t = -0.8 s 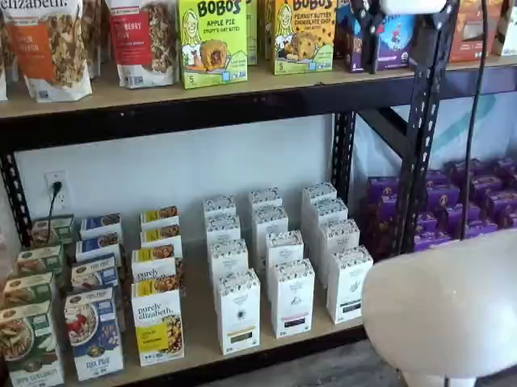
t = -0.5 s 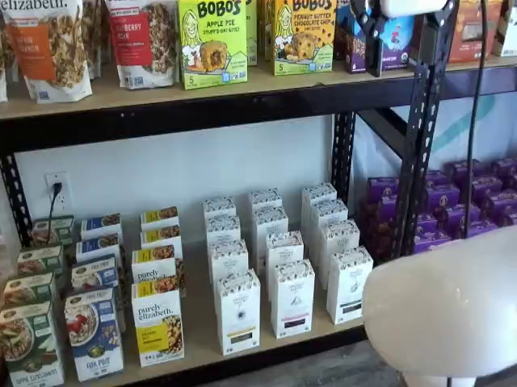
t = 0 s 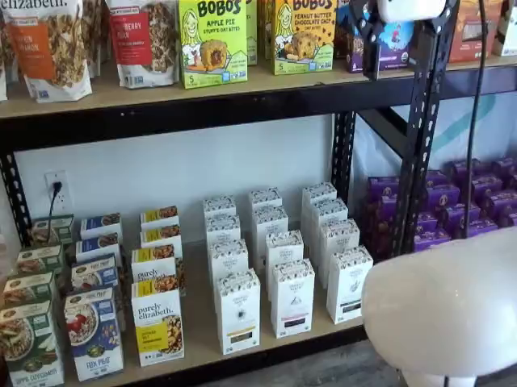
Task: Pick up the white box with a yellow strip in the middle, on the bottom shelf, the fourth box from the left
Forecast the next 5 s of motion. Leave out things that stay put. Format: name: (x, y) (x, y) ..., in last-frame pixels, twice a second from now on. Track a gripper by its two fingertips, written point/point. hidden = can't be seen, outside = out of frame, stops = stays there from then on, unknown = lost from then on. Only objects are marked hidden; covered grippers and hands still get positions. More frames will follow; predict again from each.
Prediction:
gripper: (372, 71)/(422, 64) (363, 93)/(411, 86) (347, 123)/(393, 115) (333, 149)/(376, 141) (317, 173)/(359, 165) (302, 193)/(342, 184) (290, 211)/(328, 202) (277, 230)/(314, 223) (272, 244)/(308, 236) (268, 252)/(302, 244) (261, 254)/(294, 247)

